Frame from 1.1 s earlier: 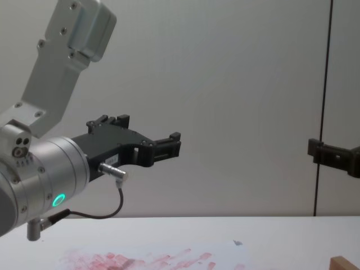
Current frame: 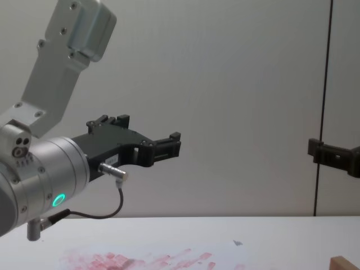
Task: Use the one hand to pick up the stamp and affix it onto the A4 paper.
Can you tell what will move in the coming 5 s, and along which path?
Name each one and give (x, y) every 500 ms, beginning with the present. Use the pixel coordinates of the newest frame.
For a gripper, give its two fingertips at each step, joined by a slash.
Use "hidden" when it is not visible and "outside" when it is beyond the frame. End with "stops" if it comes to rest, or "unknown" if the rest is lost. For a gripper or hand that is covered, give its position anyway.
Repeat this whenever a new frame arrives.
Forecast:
wooden block stamp: (344, 267) (344, 267) (344, 267) (344, 267) (344, 267) (344, 267) (344, 267) (341, 264) (301, 225) (245, 211) (211, 241)
right gripper: (312, 147)/(359, 133) (325, 162)/(359, 148) (336, 197)/(359, 184) (338, 237)/(359, 223) (329, 259)/(359, 245) (326, 269)/(359, 261) (337, 269)/(357, 269) (335, 269)/(353, 265) (296, 226)/(313, 221) (240, 210)/(257, 206) (206, 242)/(223, 237)

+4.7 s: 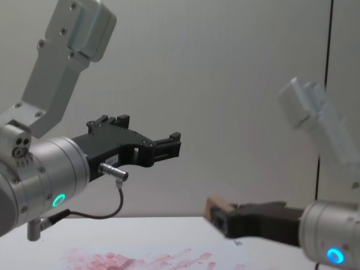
wooden block stamp: (220, 214) (205, 259) (203, 267) (206, 269) (205, 256) (248, 202) (331, 232) (352, 245) (345, 258) (343, 263) (341, 267)
right gripper: (215, 213)/(233, 209) (200, 261)/(217, 256) (200, 269)/(217, 269) (204, 269)/(220, 269) (199, 259)/(217, 254) (245, 202)/(262, 198) (326, 229)/(345, 226) (349, 244)/(359, 240) (341, 259)/(358, 254) (326, 266)/(359, 256) (317, 269)/(359, 258)

